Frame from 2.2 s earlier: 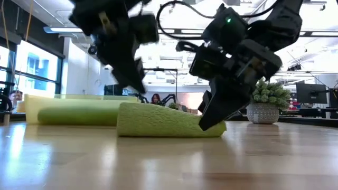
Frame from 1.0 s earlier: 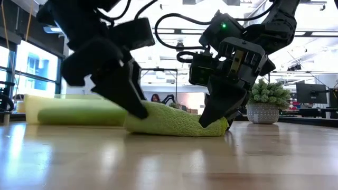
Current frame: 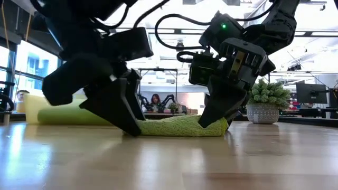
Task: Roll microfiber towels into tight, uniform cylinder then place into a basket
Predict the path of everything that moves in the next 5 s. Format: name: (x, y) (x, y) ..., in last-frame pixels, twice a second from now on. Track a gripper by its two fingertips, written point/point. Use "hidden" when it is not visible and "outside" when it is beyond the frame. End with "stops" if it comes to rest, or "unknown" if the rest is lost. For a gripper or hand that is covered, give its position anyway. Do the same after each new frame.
green microfiber towel: (175, 126) (176, 122) (174, 123) (172, 124) (171, 125) (169, 122) (175, 121) (177, 123) (175, 123) (166, 121) (160, 121)
left gripper: (136, 135)/(146, 125) (139, 134)/(146, 124) (139, 132)/(145, 123) (139, 131)/(144, 122) (139, 128)/(143, 120) (136, 104)/(142, 103) (140, 105)/(146, 100) (143, 124)/(145, 116) (139, 126)/(138, 119) (128, 127)/(122, 120) (121, 128)/(112, 121)
right gripper: (202, 127)/(221, 127) (198, 91)/(200, 88) (200, 106)/(198, 99) (202, 121)/(197, 111) (202, 133)/(196, 120) (198, 130)/(201, 119) (202, 126)/(220, 124) (204, 126)/(224, 126) (204, 125)/(223, 126) (198, 100)/(207, 99) (199, 90)/(195, 86)

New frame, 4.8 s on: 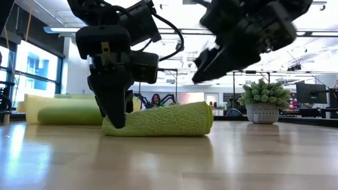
green microfiber towel: (160, 120) (162, 121) (162, 122) (163, 123) (163, 122) (163, 120) (165, 120) (169, 123) stops
left gripper: (120, 127)/(111, 121) (123, 128)/(113, 121) (127, 128)/(114, 121) (131, 128)/(117, 121) (128, 119)/(119, 114) (124, 108)/(122, 105) (129, 106)/(131, 103) (143, 116)/(146, 112) (142, 129)/(144, 120) (143, 128)/(142, 120) (144, 127)/(141, 120)
right gripper: (194, 82)/(195, 79) (205, 102)/(193, 97) (206, 118)/(193, 110) (206, 131)/(193, 117) (202, 132)/(195, 119) (197, 129)/(198, 119) (196, 126)/(206, 121) (202, 122)/(218, 122) (211, 115)/(208, 111) (211, 124)/(203, 115) (210, 133)/(198, 120)

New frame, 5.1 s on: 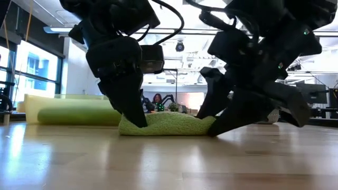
left gripper: (144, 127)/(140, 120) (128, 107)/(134, 103) (160, 93)/(165, 91) (167, 112)/(157, 106) (172, 126)/(148, 117) (168, 125)/(142, 115) (168, 124)/(141, 115) (164, 121)/(141, 112) (160, 118)/(140, 110) (165, 117)/(153, 110) (173, 118)/(170, 111)
right gripper: (210, 135)/(196, 120) (200, 129)/(199, 120) (197, 125)/(213, 120) (201, 122)/(211, 119) (204, 117)/(207, 114) (205, 106)/(193, 102) (202, 108)/(193, 102) (201, 118)/(193, 110) (199, 129)/(194, 118) stops

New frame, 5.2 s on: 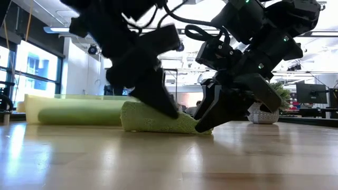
green microfiber towel: (165, 119) (165, 119) (169, 118) (167, 94) (123, 68) (109, 82) (95, 96) (86, 106) (85, 109) (84, 112) (84, 112)
green microfiber towel: (84, 116) (84, 116) (84, 116) (84, 116) (84, 116) (83, 116) (82, 117) (79, 117) (75, 116) (72, 116) (72, 116)
left gripper: (176, 118)/(176, 111) (167, 132)/(157, 120) (170, 130)/(158, 119) (166, 98)/(157, 89) (123, 71)/(117, 65) (109, 87)/(104, 82) (96, 103)/(91, 99) (88, 110)/(83, 106) (88, 103)/(85, 99) (88, 91)/(85, 86) (85, 59)/(83, 50)
right gripper: (198, 131)/(194, 120) (198, 131)/(194, 120) (208, 125)/(201, 117) (247, 96)/(239, 96) (258, 86)/(252, 85) (255, 87)/(250, 86) (253, 88)/(248, 87) (252, 89)/(247, 87) (254, 89)/(248, 88) (255, 87)/(249, 86) (252, 73)/(250, 71)

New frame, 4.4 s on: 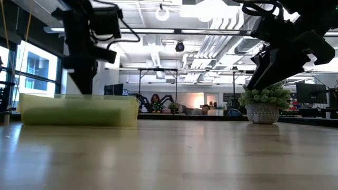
left gripper: (89, 98)/(86, 93) (86, 65)/(83, 57) (83, 33)/(81, 22) (81, 30)/(79, 17) (84, 45)/(82, 32) (90, 58)/(88, 47) (94, 68)/(91, 58) (93, 68)/(91, 58) (92, 55)/(90, 43) (90, 43)/(88, 30) (88, 47)/(90, 36)
right gripper: (256, 90)/(249, 89) (253, 76)/(250, 74) (249, 62)/(251, 59) (252, 59)/(254, 57) (256, 67)/(257, 65) (258, 76)/(260, 74) (262, 88)/(265, 86) (267, 95)/(269, 92) (267, 76)/(269, 74) (264, 58)/(265, 55) (259, 61)/(259, 57)

